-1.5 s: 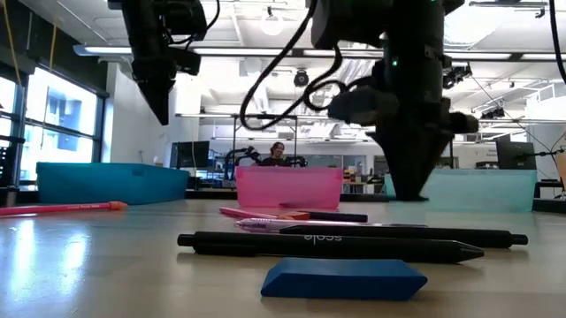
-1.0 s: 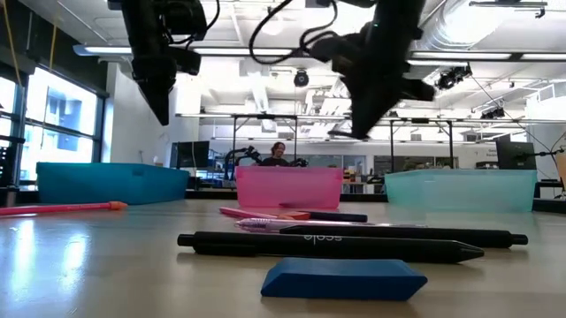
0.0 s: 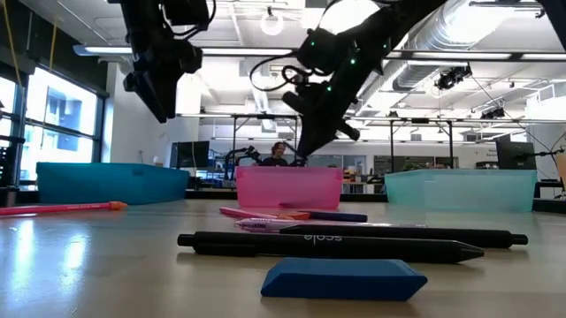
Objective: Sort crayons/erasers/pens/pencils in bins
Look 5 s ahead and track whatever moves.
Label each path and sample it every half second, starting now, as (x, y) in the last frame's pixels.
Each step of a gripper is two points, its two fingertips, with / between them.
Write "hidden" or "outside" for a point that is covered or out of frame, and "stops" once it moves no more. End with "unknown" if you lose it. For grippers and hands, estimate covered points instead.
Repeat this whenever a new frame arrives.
black crayon: (294, 152) (296, 167) (297, 181) (298, 194) (301, 202) stops
pink pencil with orange cap: (61, 208) (61, 208) (61, 208) (61, 208) (61, 208) (61, 208) (63, 208) (95, 194) (181, 150) (258, 93) (276, 59)
robot's left gripper: (164, 122)/(171, 118) (140, 134)/(148, 130) (118, 159)/(129, 156) (95, 180)/(108, 179) (108, 184)/(122, 183) (101, 207)/(115, 210) (112, 212)/(114, 213) (148, 193)/(149, 193) (240, 126)/(241, 125) (276, 66)/(276, 64) (281, 26)/(281, 24)
robot's right gripper: (299, 155)/(300, 155) (298, 172)/(299, 172) (299, 174)/(300, 174) (298, 174)/(302, 175) (294, 169)/(305, 174) (294, 168)/(303, 173) (300, 138)/(308, 142) (315, 104)/(320, 111) (316, 72)/(318, 85) (303, 49)/(303, 65) (284, 28)/(285, 45)

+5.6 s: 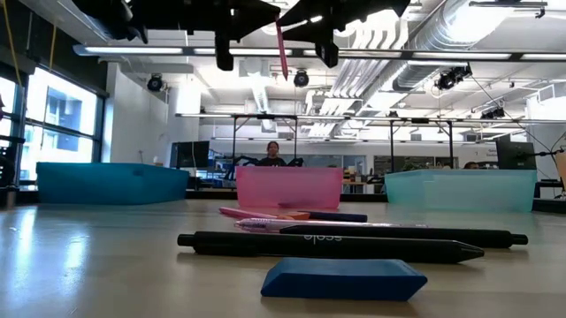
pink pencil with orange cap: (282, 49) (280, 52) (279, 53) (278, 55) (284, 61) (313, 76) (375, 102) (420, 140) (436, 166) hidden hidden
robot's left gripper: (279, 15)/(279, 14) (278, 14)/(279, 13) (279, 15)/(279, 14) (278, 17)/(278, 15) (278, 20)/(280, 13) (277, 45)/(281, 29) (273, 69)/(279, 56) (271, 78)/(277, 65) (270, 80)/(276, 66) (255, 105)/(262, 95) (212, 105)/(217, 98)
robot's right gripper: (277, 25)/(279, 36) (275, 29)/(276, 31) (274, 26)/(276, 36) (274, 28)/(275, 29) (275, 32)/(275, 32) (300, 60)/(300, 60) (367, 87)/(367, 87) (409, 132)/(409, 132) (427, 166)/(427, 166) (426, 164)/(434, 164) (384, 116)/(393, 118)

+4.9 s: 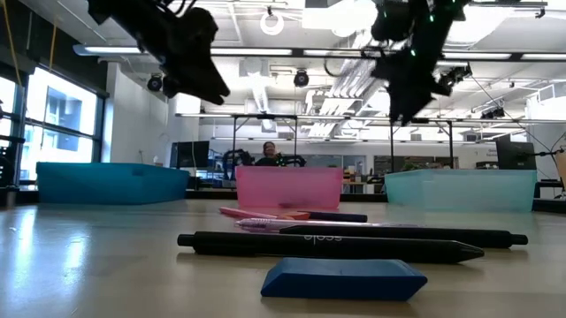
robot's left gripper: (224, 103)/(229, 95) (196, 107)/(201, 100) (197, 108)/(201, 101) (196, 108)/(202, 100) (179, 119)/(185, 112) (172, 122)/(178, 116) (172, 122)/(179, 116) (172, 123)/(179, 116) (172, 123)/(179, 116) (172, 123)/(179, 116) (170, 120)/(176, 111)
robot's right gripper: (393, 125)/(402, 127) (376, 89)/(384, 96) (386, 49)/(395, 65) (404, 31)/(403, 45) (458, 76)/(440, 91) (467, 140)/(450, 150) (462, 157)/(443, 166) (507, 242)/(481, 238) (507, 262)/(490, 256) (508, 255)/(505, 254) (471, 146)/(468, 149)

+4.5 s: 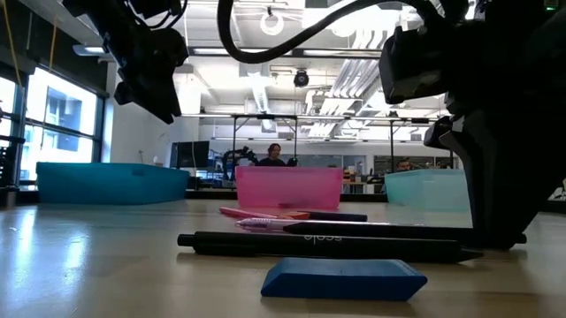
black pen: (405, 234) hidden hidden hidden hidden hidden hidden hidden hidden (226, 77) (175, 110)
robot's left gripper: (172, 123)/(179, 116) (170, 120)/(176, 111) (188, 95)/(188, 80) (237, 29)/(233, 2) outside outside outside outside outside (233, 64)/(234, 63) (187, 93)/(187, 93)
robot's right gripper: (508, 255)/(505, 254) (471, 146)/(468, 149) (391, 2)/(390, 7) outside outside outside outside (273, 1)/(274, 4) (275, 8)/(281, 22) (280, 22)/(289, 39) (283, 30)/(293, 46)

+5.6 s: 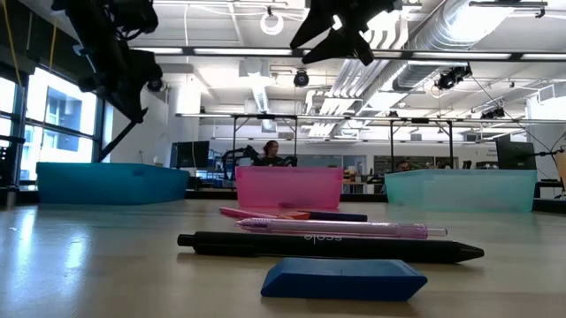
black pen: (120, 138) (111, 155) hidden hidden hidden hidden hidden hidden hidden hidden hidden
dark blue crayon: (334, 216) (334, 216) (334, 216) (334, 216) (334, 216) (334, 216) (335, 216) (336, 216) (332, 207) (318, 187) (304, 167)
robot's left gripper: (138, 122)/(140, 122) (131, 143)/(132, 143) (128, 153)/(132, 154) (139, 143)/(147, 143) (169, 118)/(176, 116) stops
robot's right gripper: (291, 49)/(302, 62) (299, 77)/(309, 89) (313, 129)/(327, 138) (331, 162)/(345, 168) (333, 173)/(346, 180) (317, 157)/(331, 167) (328, 190)/(342, 192) (342, 224)/(356, 222) (353, 224)/(355, 223) (353, 223)/(354, 223) (332, 189)/(333, 189)

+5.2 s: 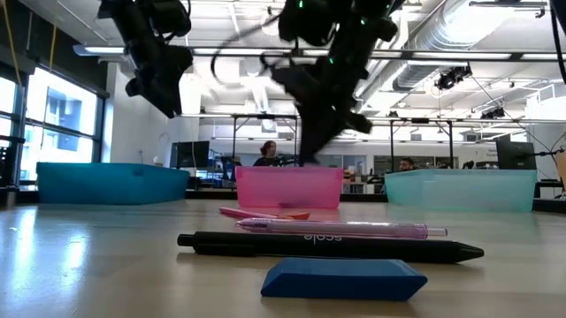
dark blue crayon: (299, 159) (283, 141) (295, 167) (299, 195) (299, 201) stops
robot's left gripper: (173, 117)/(180, 113) (181, 112)/(186, 107) (192, 101)/(194, 94) (212, 83)/(212, 74) (190, 100)/(191, 96) (186, 104)/(187, 101) (187, 106)/(189, 103) (191, 104)/(196, 99) (184, 113)/(190, 109) (163, 136)/(169, 132) (160, 133)/(165, 127)
robot's right gripper: (304, 162)/(305, 162) (279, 134)/(280, 135) (296, 176)/(297, 176) (297, 178)/(304, 180) (294, 164)/(304, 167) (295, 133)/(305, 137) (344, 121)/(350, 124) (371, 105)/(373, 111) (373, 97)/(380, 110) (383, 146)/(384, 152) (395, 222)/(393, 217)

